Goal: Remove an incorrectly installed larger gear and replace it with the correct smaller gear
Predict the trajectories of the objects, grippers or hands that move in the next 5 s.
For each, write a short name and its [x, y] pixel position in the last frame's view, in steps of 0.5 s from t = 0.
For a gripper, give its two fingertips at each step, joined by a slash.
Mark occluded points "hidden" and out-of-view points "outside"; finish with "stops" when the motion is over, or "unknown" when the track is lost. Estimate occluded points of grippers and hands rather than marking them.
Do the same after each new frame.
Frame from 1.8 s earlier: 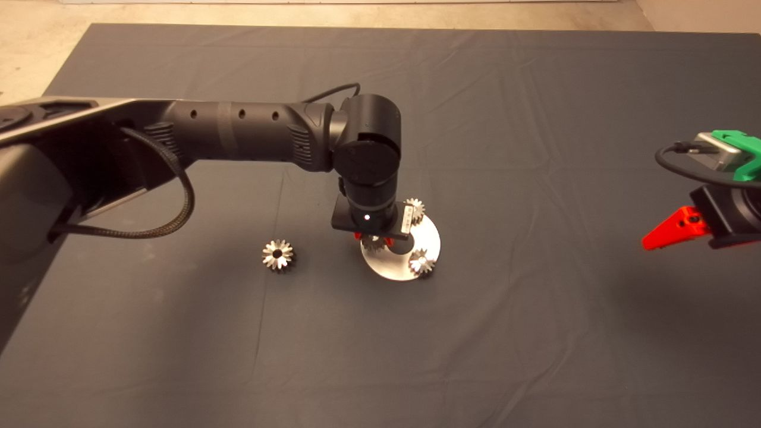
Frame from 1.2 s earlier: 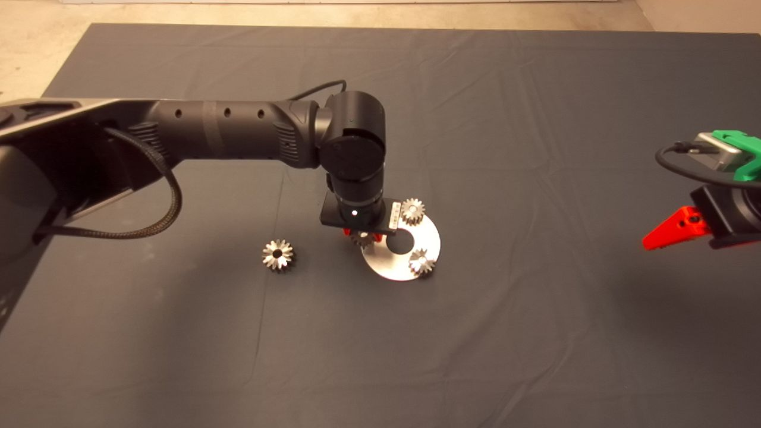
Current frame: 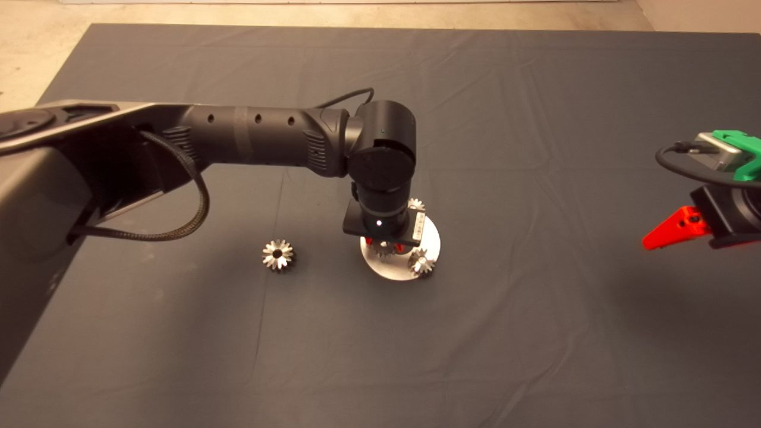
small silver gear: [384, 247] [382, 245] [380, 244] [377, 243] [382, 245] [394, 248] [396, 246] [373, 236] [370, 235] [370, 240] [370, 247]
robot's left gripper: [380, 244]/[396, 247] [376, 242]/[391, 244] [373, 241]/[388, 242] [369, 239]/[382, 240] [374, 242]/[387, 244] [392, 248]/[406, 250] [393, 243]/[407, 246] [369, 234]/[382, 237] [367, 234]/[380, 236] [367, 239]/[380, 241] [368, 248]/[381, 250]

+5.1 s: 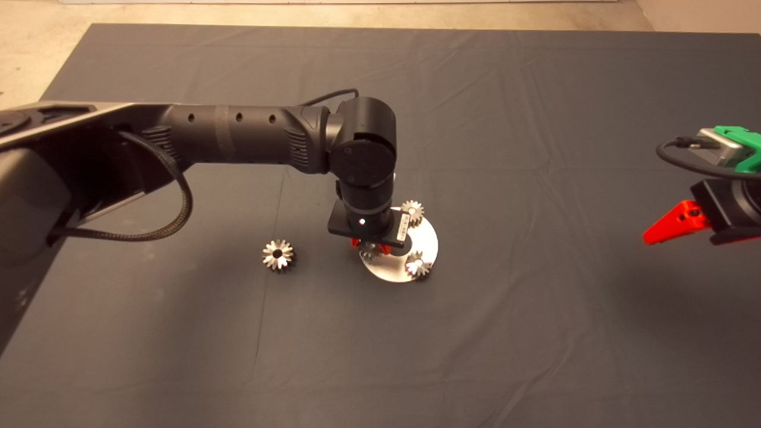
small silver gear: [370, 248] [370, 247] [371, 246] [371, 246] [371, 245] [370, 242] [370, 236] [371, 230] [371, 235] [372, 244] [371, 241]
robot's left gripper: [368, 247]/[381, 250] [367, 245]/[380, 247] [367, 243]/[379, 245] [366, 243]/[379, 245] [365, 239]/[377, 241] [366, 239]/[379, 241] [365, 227]/[377, 229] [366, 225]/[379, 227] [370, 236]/[382, 238] [369, 242]/[382, 245] [365, 236]/[377, 238]

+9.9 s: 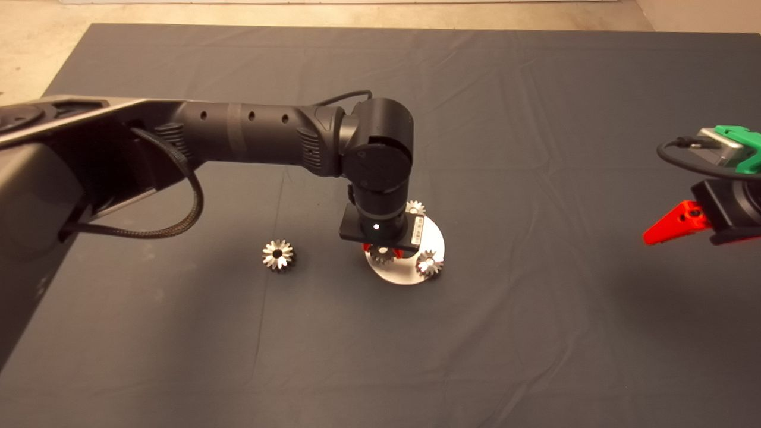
small silver gear: [383, 252] [381, 251] [380, 249] [372, 231] [369, 219] [374, 227] [374, 231] [373, 229] [372, 225] stops
robot's left gripper: [379, 252]/[394, 254] [376, 252]/[390, 254] [374, 250]/[387, 252] [369, 233]/[382, 235] [366, 219]/[379, 222] [371, 227]/[384, 230] [373, 233]/[387, 235] [368, 235]/[381, 237] [367, 234]/[380, 236] [365, 216]/[378, 218] [369, 223]/[382, 226]

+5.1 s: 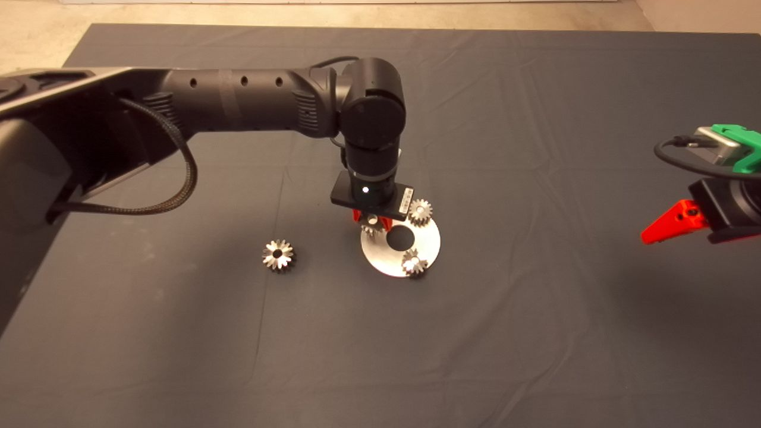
robot's left gripper: [369, 223]/[383, 226] [365, 227]/[379, 229] [367, 228]/[380, 231] [368, 233]/[381, 236] [367, 233]/[379, 236] [367, 233]/[380, 236] [366, 233]/[382, 236] [360, 210]/[383, 214] [343, 191]/[375, 197] [295, 204]/[335, 212] [268, 233]/[313, 240]
robot's right gripper: [652, 243]/[712, 244] [654, 245]/[715, 246] [654, 245]/[715, 246] [655, 245]/[715, 246] [658, 245]/[719, 247] [660, 245]/[721, 248] [660, 245]/[721, 248] [660, 247]/[721, 249] [660, 250]/[721, 251] [660, 256]/[721, 255] [663, 290]/[723, 283]

